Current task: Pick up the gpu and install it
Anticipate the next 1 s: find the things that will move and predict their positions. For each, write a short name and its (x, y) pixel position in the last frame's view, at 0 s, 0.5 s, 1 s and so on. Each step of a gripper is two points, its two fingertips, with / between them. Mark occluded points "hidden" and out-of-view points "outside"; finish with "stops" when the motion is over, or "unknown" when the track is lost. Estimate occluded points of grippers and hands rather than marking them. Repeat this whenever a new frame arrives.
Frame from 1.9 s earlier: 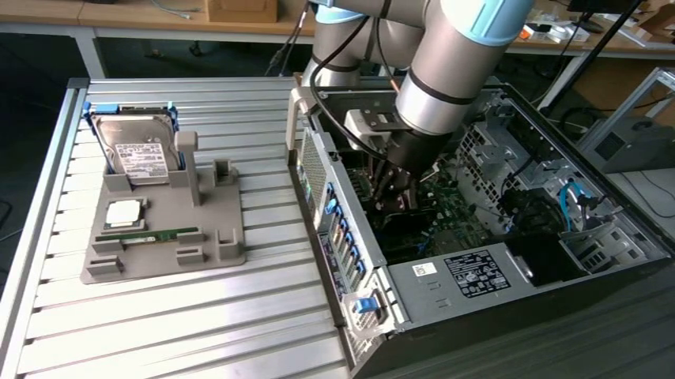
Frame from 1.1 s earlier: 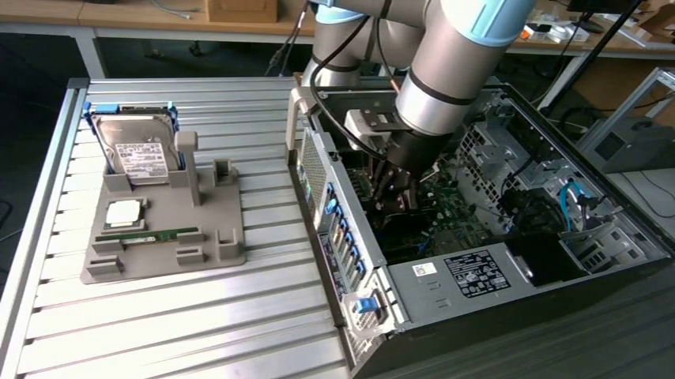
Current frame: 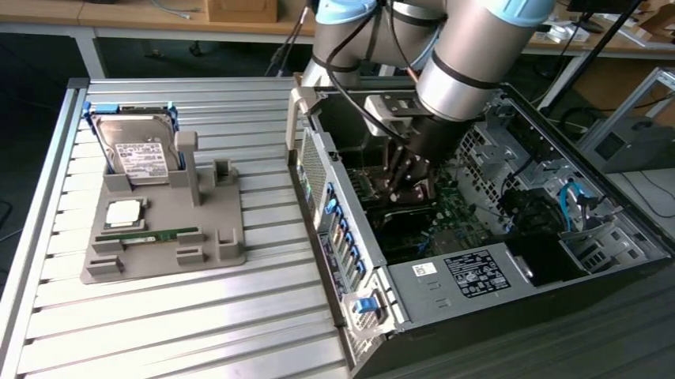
gripper: (389, 204)/(389, 205) (402, 201)/(402, 201) (413, 197)/(413, 197)

